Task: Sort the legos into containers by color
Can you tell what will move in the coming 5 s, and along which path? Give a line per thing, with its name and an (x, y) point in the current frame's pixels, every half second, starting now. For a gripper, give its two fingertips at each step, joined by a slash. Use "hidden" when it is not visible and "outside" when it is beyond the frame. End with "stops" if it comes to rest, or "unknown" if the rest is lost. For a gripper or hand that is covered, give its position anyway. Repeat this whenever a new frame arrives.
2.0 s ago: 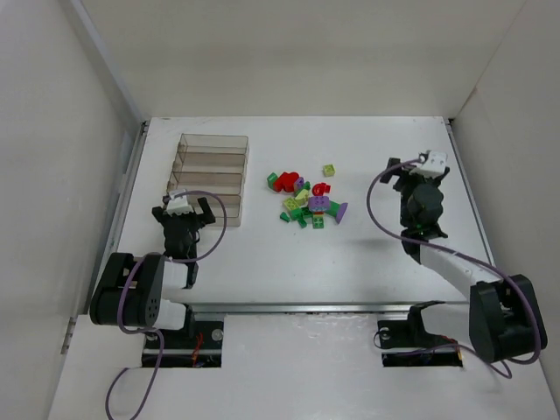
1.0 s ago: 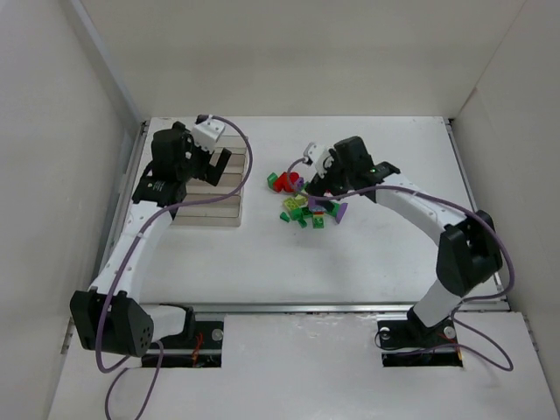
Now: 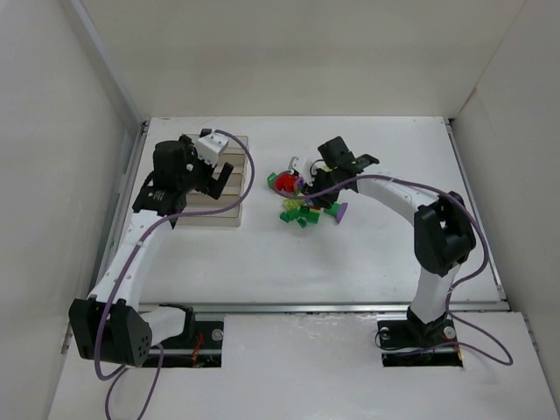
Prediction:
purple rounded lego: (315, 199) (312, 145) (296, 154) (297, 150) (296, 151) (300, 156) (295, 160) (292, 160) (284, 153) (281, 148) (279, 145)
green rectangular lego: (312, 217) (293, 163) (277, 170) (278, 164) (271, 163) (231, 173) (210, 201) (213, 215) stops
small lime lego: (314, 211) (300, 158) (283, 166) (283, 161) (282, 161) (288, 165) (283, 171) (278, 171) (270, 164) (267, 158) (264, 154)
small red lego: (315, 207) (304, 155) (287, 163) (288, 159) (286, 160) (291, 164) (287, 169) (282, 169) (273, 161) (270, 156) (268, 152)
robot's left gripper: (198, 159)/(225, 178) (221, 156)/(247, 178) (257, 159)/(274, 166) (272, 170)/(283, 174) (275, 171)/(277, 172) (223, 185)/(227, 186) (204, 200)/(207, 205) (200, 183)/(211, 199) (246, 143)/(266, 177) (253, 142)/(266, 162) (257, 143)/(270, 167)
robot's right gripper: (316, 205)/(319, 196) (310, 157)/(318, 151) (291, 164)/(300, 159) (291, 159)/(300, 155) (291, 160)/(300, 156) (296, 164)/(305, 160) (291, 170)/(299, 165) (288, 172)/(296, 167) (276, 155)/(284, 150) (273, 157)/(279, 152) (272, 156)/(278, 152)

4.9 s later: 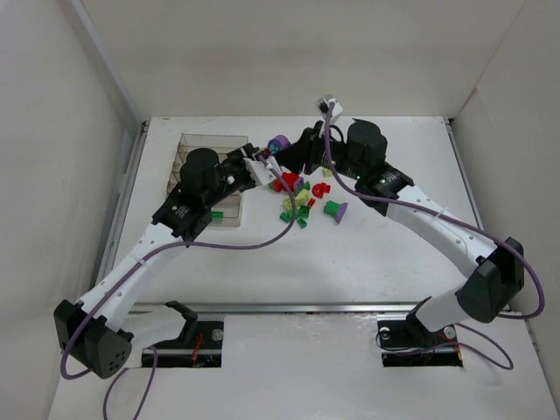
purple rounded lego: (279, 144) (280, 151) (280, 157) (280, 157) (280, 158) (279, 159) (308, 144) (300, 147) (291, 147) (288, 144) (286, 148)
small lime lego: (264, 154) hidden hidden hidden hidden hidden hidden hidden hidden (216, 193) hidden
small red lego: (268, 152) hidden hidden hidden hidden hidden (303, 144) (290, 153) (282, 153) (278, 151) (274, 155)
robot's left gripper: (259, 148)/(267, 162) (260, 153)/(270, 173) (261, 150)/(271, 175) (268, 161)/(274, 175) (268, 162)/(273, 176) (266, 162)/(271, 175) (250, 177)/(256, 189) (207, 175)/(216, 179) (209, 180)/(224, 185) (213, 146)/(233, 163) (255, 144)/(270, 182)
robot's right gripper: (272, 155)/(279, 151) (271, 165)/(277, 159) (273, 169)/(279, 162) (274, 170)/(279, 163) (264, 174)/(277, 159) (264, 170)/(269, 164) (300, 147)/(308, 144) (287, 158)/(296, 154) (278, 155)/(286, 151) (276, 155)/(283, 151) (271, 162)/(276, 155)

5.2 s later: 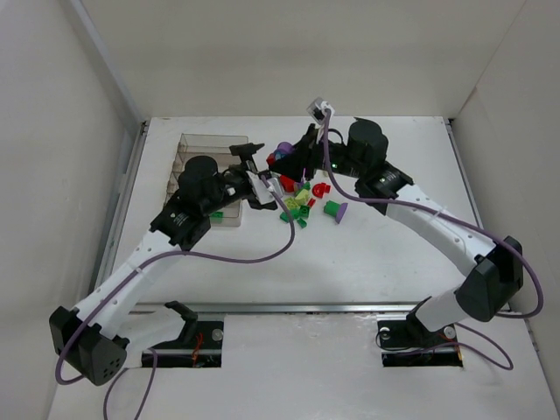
purple rounded lego: (284, 151) (286, 153) (286, 154) (285, 156) (282, 160) (284, 164) (295, 153) (303, 142) (300, 138) (306, 135) (312, 151)
small red lego: (271, 159) (273, 160) (273, 161) (272, 163) (270, 167) (269, 173) (264, 174) hidden hidden (235, 168) (241, 166)
robot's left gripper: (264, 144)/(278, 181) (271, 147)/(281, 169) (276, 154)/(281, 167) (275, 156)/(280, 169) (271, 161)/(276, 173) (272, 168)/(276, 180) (259, 172)/(264, 184) (219, 146)/(228, 150) (220, 158)/(228, 160) (212, 159)/(235, 164) (254, 117)/(264, 147)
robot's right gripper: (269, 165)/(273, 158) (270, 169)/(275, 163) (271, 167)/(275, 161) (268, 170)/(278, 156) (269, 170)/(274, 163) (273, 176)/(277, 171) (282, 164)/(287, 161) (292, 150)/(299, 148) (292, 146)/(298, 146) (294, 140)/(300, 139) (306, 159)/(310, 150)

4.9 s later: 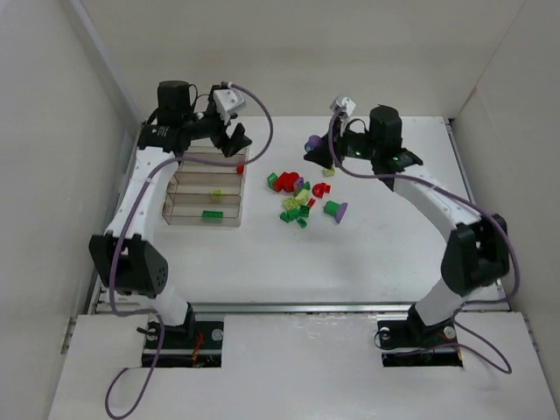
purple rounded lego: (313, 144) (305, 171) (297, 187) (297, 188) (291, 180) (242, 137) (224, 141) (225, 151) stops
robot's left gripper: (240, 117)/(254, 142) (300, 160)/(299, 190) (293, 182)/(291, 205) (294, 178)/(294, 197) (294, 179)/(295, 191) (230, 135)/(236, 138) (214, 136)/(227, 139) (206, 124)/(227, 133) (195, 122)/(219, 139) (197, 142)/(221, 158) (200, 145)/(223, 160)
robot's right gripper: (304, 156)/(308, 148) (291, 194)/(292, 182) (287, 199)/(288, 187) (287, 199)/(288, 187) (286, 208)/(290, 174) (289, 159)/(308, 141) (289, 145)/(310, 130) (314, 139)/(341, 130) (336, 199)/(351, 180) (333, 205)/(348, 190) (331, 205)/(343, 202)

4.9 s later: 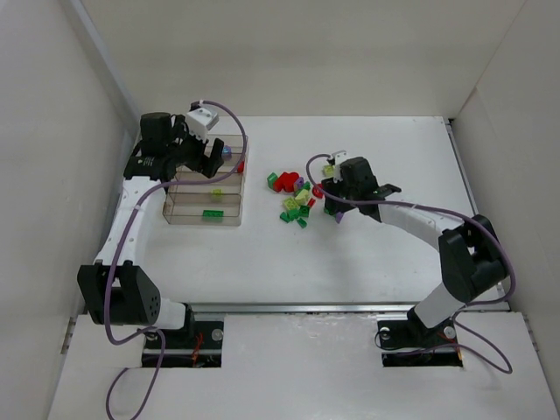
green square lego: (328, 207) (328, 208) (328, 209) (327, 199) (326, 187) (310, 177) (310, 173) (310, 173) (311, 172) (304, 176) (291, 176)
green square lego: (334, 209) (334, 209) (334, 210) (333, 199) (333, 186) (318, 175) (318, 171) (319, 171) (319, 171) (311, 175) (299, 176)
purple flared lego: (341, 212) (341, 212) hidden hidden hidden (328, 172) (326, 166) (327, 166) (327, 166) (319, 172) (307, 176)
robot's left gripper: (199, 144)/(223, 160) (201, 149)/(224, 165) (201, 149)/(224, 165) (203, 150)/(225, 166) (240, 169)/(249, 195) (289, 149)/(293, 167) (310, 155)/(313, 166) (310, 162)/(316, 173) (313, 167)/(316, 172) (306, 171)/(309, 177) (293, 171)/(293, 182)
robot's right gripper: (327, 205)/(340, 200) (335, 213)/(348, 212) (339, 220)/(344, 219) (337, 215)/(341, 215) (338, 196)/(342, 195) (326, 178)/(331, 176) (324, 180)/(328, 177) (323, 179)/(327, 176) (323, 180)/(327, 177) (308, 191)/(331, 169) (308, 200)/(314, 170)

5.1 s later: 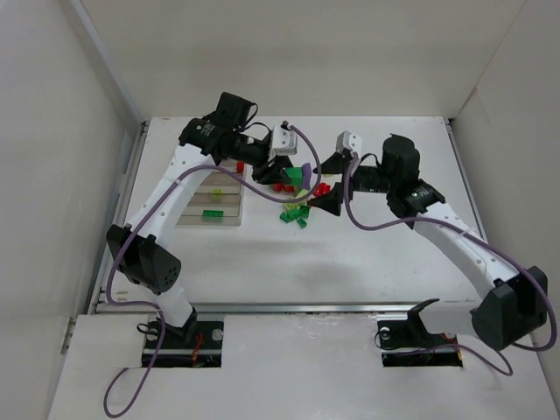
green square lego: (290, 176) (292, 181) (289, 178) (270, 174) hidden (229, 212) (232, 212) (232, 212) (232, 212) (232, 212) hidden
robot's left gripper: (294, 170)/(293, 182) (298, 176)/(297, 188) (299, 174)/(298, 185) (267, 171)/(269, 180) (223, 188)/(226, 196) (217, 179)/(224, 196) (248, 156)/(250, 187) (291, 162)/(287, 185) (293, 174)/(290, 186) (290, 176)/(287, 188) (252, 184)/(252, 186)
robot's right gripper: (307, 201)/(312, 171) (302, 192)/(304, 168) (296, 187)/(297, 176) (300, 186)/(303, 177) (296, 188)/(299, 180) (291, 184)/(293, 176) (291, 183)/(293, 174) (284, 192)/(285, 181) (284, 192)/(285, 182) (284, 194)/(285, 185) (294, 191)/(296, 183)

